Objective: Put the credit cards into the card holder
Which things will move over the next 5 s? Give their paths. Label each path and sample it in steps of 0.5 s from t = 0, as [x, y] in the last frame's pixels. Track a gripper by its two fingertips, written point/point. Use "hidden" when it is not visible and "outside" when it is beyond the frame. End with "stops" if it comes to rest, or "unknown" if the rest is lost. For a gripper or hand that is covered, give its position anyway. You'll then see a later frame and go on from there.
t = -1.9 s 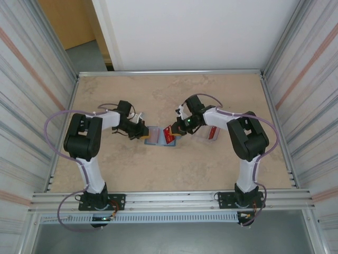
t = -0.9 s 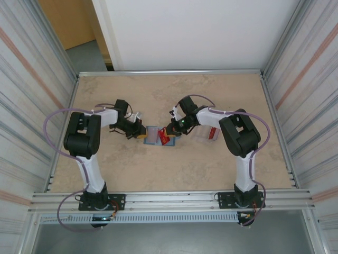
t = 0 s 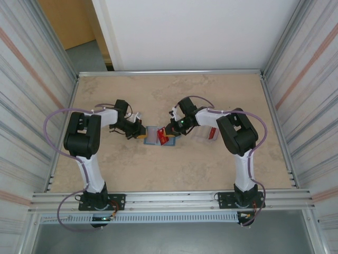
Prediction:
red credit card: [164, 135] [162, 134] [161, 134] [161, 134] [161, 136] [161, 137] [162, 138] [160, 138] stops
robot's left gripper: [147, 136]/[147, 136] [148, 136]/[148, 136] [148, 136]/[148, 136] [149, 137]/[149, 137] [150, 138]/[150, 138] [151, 138]/[151, 138] [151, 138]/[152, 138] [152, 139]/[152, 138] [152, 139]/[152, 139] [152, 139]/[152, 139] [152, 142]/[152, 142]
robot's right gripper: [164, 135]/[164, 135] [162, 134]/[162, 134] [162, 134]/[162, 134] [161, 134]/[161, 134] [161, 135]/[165, 136] [161, 137]/[165, 137] [160, 138]/[166, 138] [158, 138]/[164, 139] stops

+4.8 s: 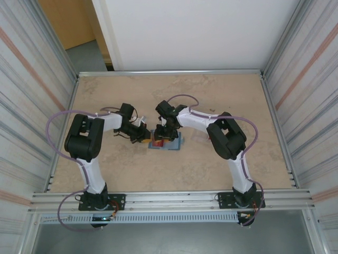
robot's left gripper: [152, 140]/[152, 140] [150, 140]/[151, 140] [150, 141]/[150, 140] [150, 140]/[150, 140] [150, 140]/[151, 140] [151, 140]/[151, 140] [153, 130]/[153, 130] [160, 132]/[160, 131] stops
robot's right gripper: [157, 141]/[163, 141] [157, 137]/[163, 138] [155, 139]/[161, 140] [166, 138]/[173, 138] [166, 140]/[173, 140] [161, 139]/[167, 139] [159, 139]/[164, 140] [159, 140]/[164, 141] [159, 140]/[164, 141] [160, 134]/[166, 135] [158, 136]/[164, 137]

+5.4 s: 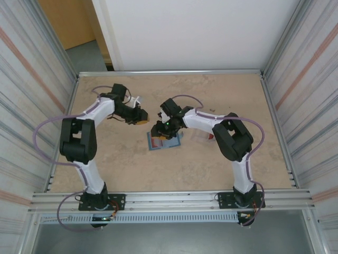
robot's left gripper: [147, 122]/[149, 121] [144, 127]/[147, 126] [161, 119]/[163, 120] [189, 115]/[190, 115] [210, 129]/[210, 129] [206, 130]/[206, 130] [202, 131]/[202, 131] stops
robot's right gripper: [152, 137]/[158, 138] [150, 139]/[156, 140] [183, 124]/[190, 126] [214, 124]/[224, 127] [223, 128]/[235, 133] [219, 128]/[231, 133] [212, 127]/[223, 131] [212, 128]/[224, 132] [214, 131]/[224, 134] [215, 131]/[224, 133] [216, 130]/[222, 132]

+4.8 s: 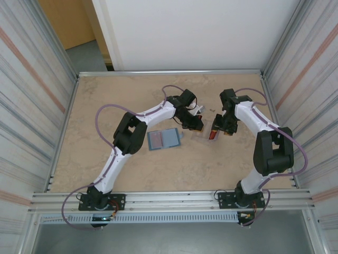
red credit card: [213, 132] [214, 132] [214, 132] [214, 124] [208, 122] [213, 126] [211, 129] [200, 131] [186, 133] [175, 136] [173, 140]
robot's left gripper: [202, 132]/[202, 132] [202, 132]/[202, 132] [202, 132]/[202, 132] [193, 122]/[196, 123] [160, 138]/[164, 141] [155, 144]/[158, 150] [150, 138]/[152, 145] [144, 127]/[148, 131] [147, 134]/[149, 135] [149, 140]/[150, 142] [154, 137]/[155, 137]
robot's right gripper: [216, 131]/[224, 133] [218, 129]/[221, 130] [218, 128]/[218, 128] [217, 119]/[217, 119] [209, 119]/[209, 119] [216, 125]/[216, 125] [215, 128]/[215, 128] [195, 129]/[195, 129] [179, 131]/[179, 131] [176, 132]/[176, 132] [174, 138]/[174, 138]

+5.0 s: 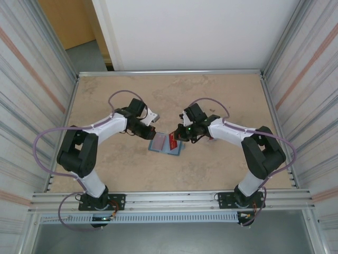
red credit card: [173, 140] [174, 145] [173, 141] [171, 143] [169, 144] [168, 144] [167, 144] [165, 143] [164, 143] stops
robot's left gripper: [154, 137]/[154, 137] [149, 133]/[149, 133] [155, 137]/[155, 137] [154, 140]/[154, 140] [154, 141]/[154, 141] [154, 141]/[154, 141] [153, 141]/[153, 141] [153, 141]/[154, 141] [154, 141]/[154, 141] stops
robot's right gripper: [174, 138]/[174, 138] [176, 144]/[176, 144] [174, 139]/[174, 139] [172, 140]/[172, 140] [171, 142]/[171, 142] [170, 142]/[170, 142] [169, 142]/[169, 142] [168, 140]/[168, 140] [166, 140]/[166, 140] [167, 141]/[171, 142] [163, 141]/[167, 143]

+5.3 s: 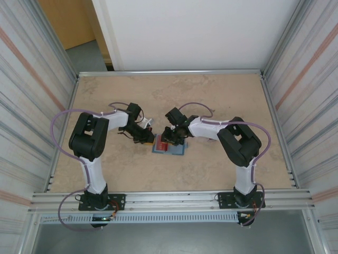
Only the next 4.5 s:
robot's left gripper: [155, 144]/[155, 144] [155, 144]/[155, 144] [153, 143]/[154, 143] [156, 127]/[159, 129] [175, 145]/[180, 150] [173, 147]/[177, 152] [174, 148]/[175, 149] [171, 139]/[175, 143] [151, 138]/[152, 138] [153, 143]/[153, 143]
robot's right gripper: [163, 141]/[167, 143] [162, 142]/[166, 143] [164, 140]/[168, 142] [179, 137]/[183, 138] [199, 137]/[202, 138] [209, 137]/[212, 138] [208, 139]/[211, 141] [201, 140]/[204, 142] [178, 143]/[181, 143] [174, 149]/[179, 150]

